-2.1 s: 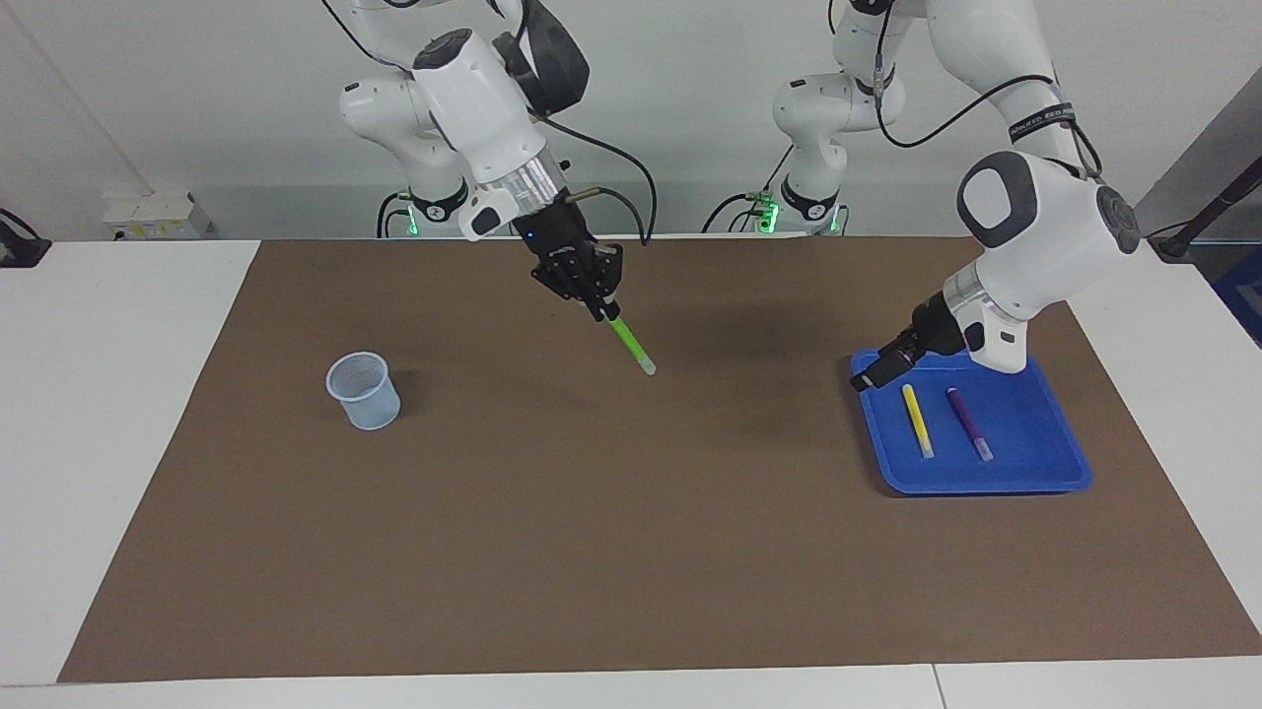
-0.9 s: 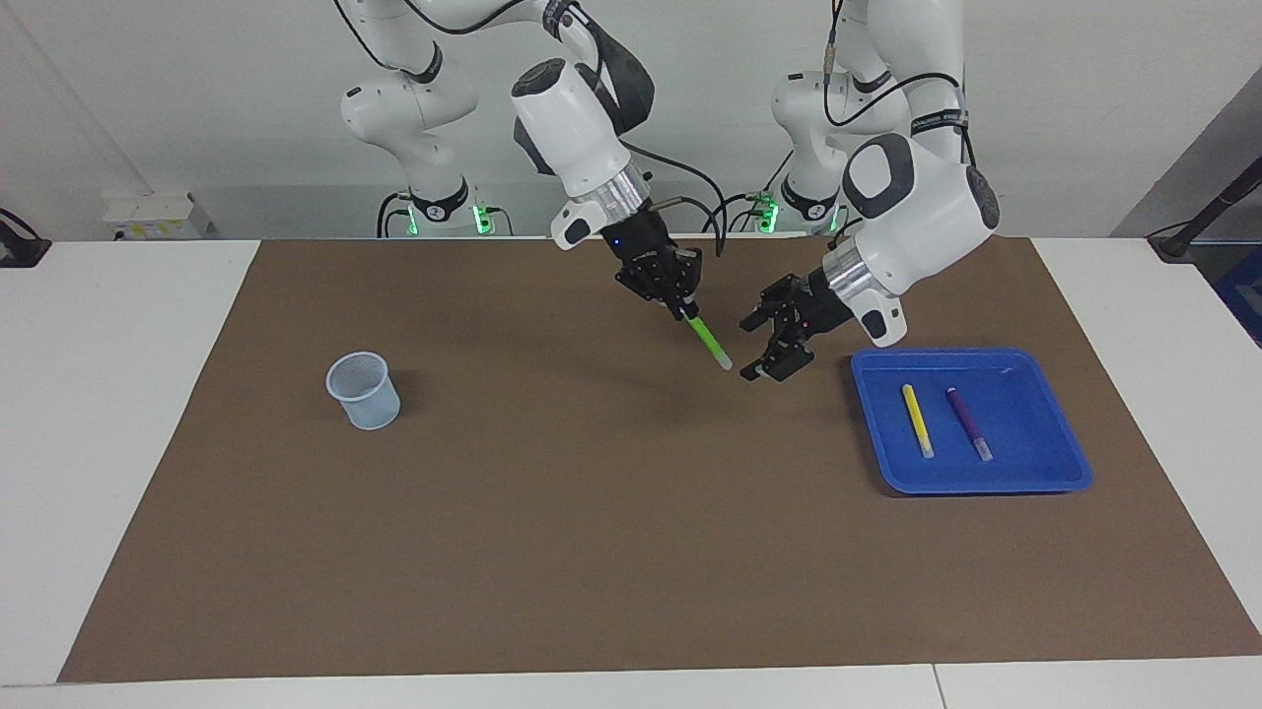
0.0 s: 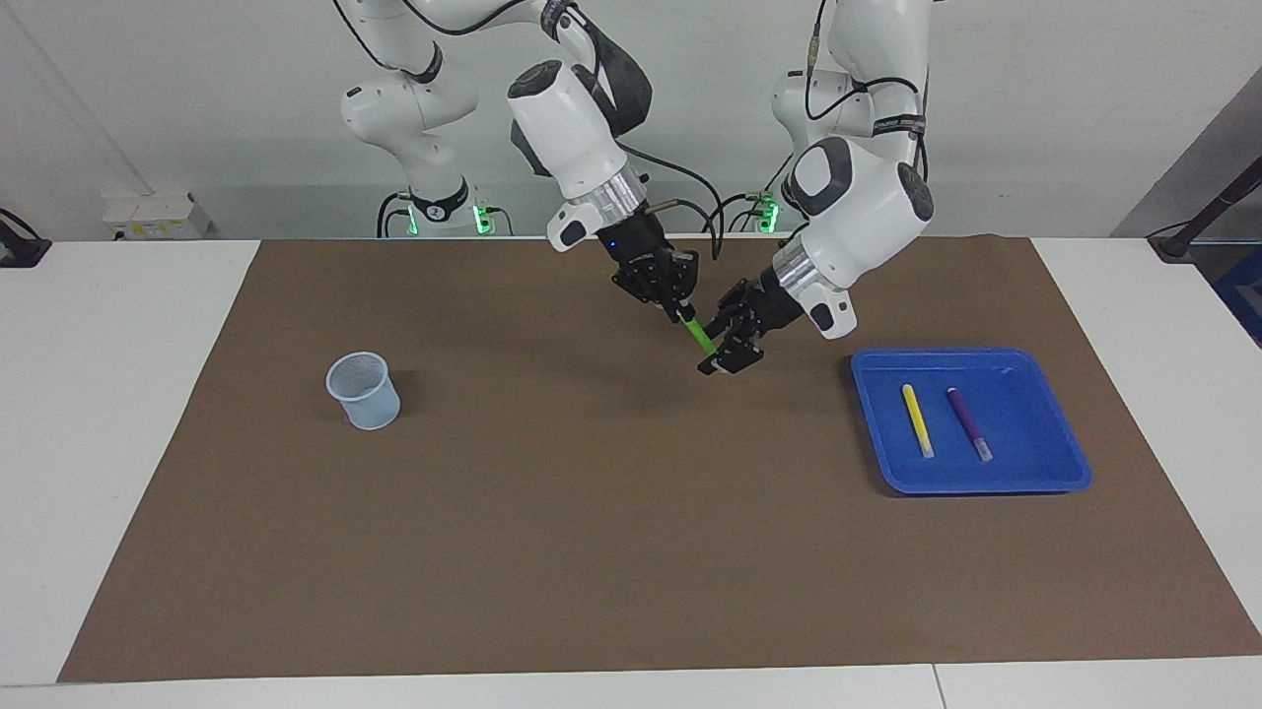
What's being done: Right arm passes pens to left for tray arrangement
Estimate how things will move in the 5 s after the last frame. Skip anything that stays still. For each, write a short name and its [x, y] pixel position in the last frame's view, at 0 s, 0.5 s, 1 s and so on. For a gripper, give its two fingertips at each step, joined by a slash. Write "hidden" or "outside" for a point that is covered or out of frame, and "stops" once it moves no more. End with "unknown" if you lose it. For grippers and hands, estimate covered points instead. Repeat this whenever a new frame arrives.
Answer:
green pen: [702, 341] [702, 341] [703, 340] [706, 336] [722, 329] [787, 321] [885, 323] [964, 336] [1008, 364] [1011, 394] [1007, 409]
robot's left gripper: [704, 372]/[703, 341] [703, 359]/[703, 340] [703, 354]/[703, 346] [705, 352]/[705, 344] [718, 343]/[719, 336] [782, 336]/[786, 330] [887, 335]/[896, 334] [962, 346]/[972, 346] [1004, 373]/[1014, 373] [1008, 405]/[1019, 405] [1005, 419]/[1015, 419]
robot's right gripper: [681, 321]/[691, 320] [680, 321]/[690, 320] [680, 322]/[690, 320] [682, 320]/[692, 319] [657, 328]/[690, 325] [579, 354]/[630, 354] [423, 370]/[483, 372] [373, 327]/[442, 323] [360, 307]/[432, 302] [322, 286]/[398, 281] [327, 300]/[402, 295]

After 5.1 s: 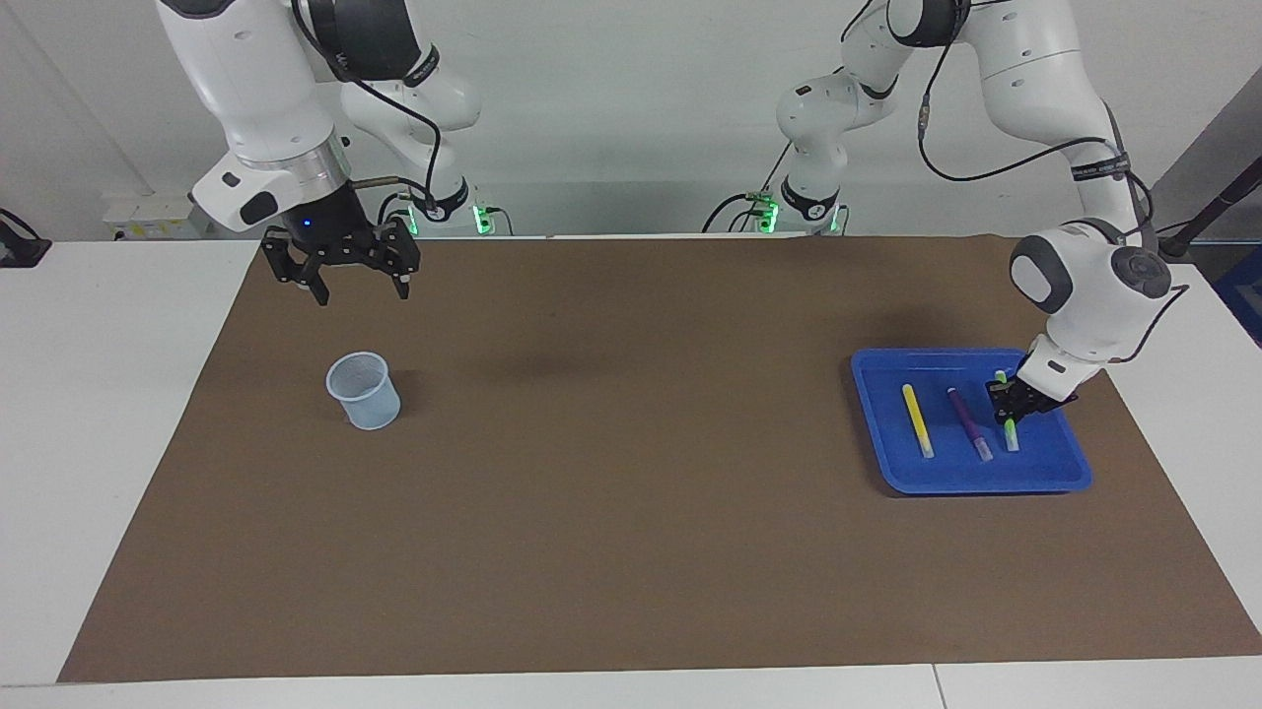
robot's left gripper: [1003, 422]/[1013, 422] [996, 427]/[1012, 427] [978, 421]/[1032, 422] [994, 409]/[1049, 410] [1014, 393]/[1074, 393] [987, 380]/[1048, 373] [975, 351]/[1035, 342] [965, 293]/[1031, 286] [943, 283]/[1008, 277] stops
robot's right gripper: [328, 300]/[402, 295] [287, 302]/[361, 301] [260, 289]/[332, 291] stops

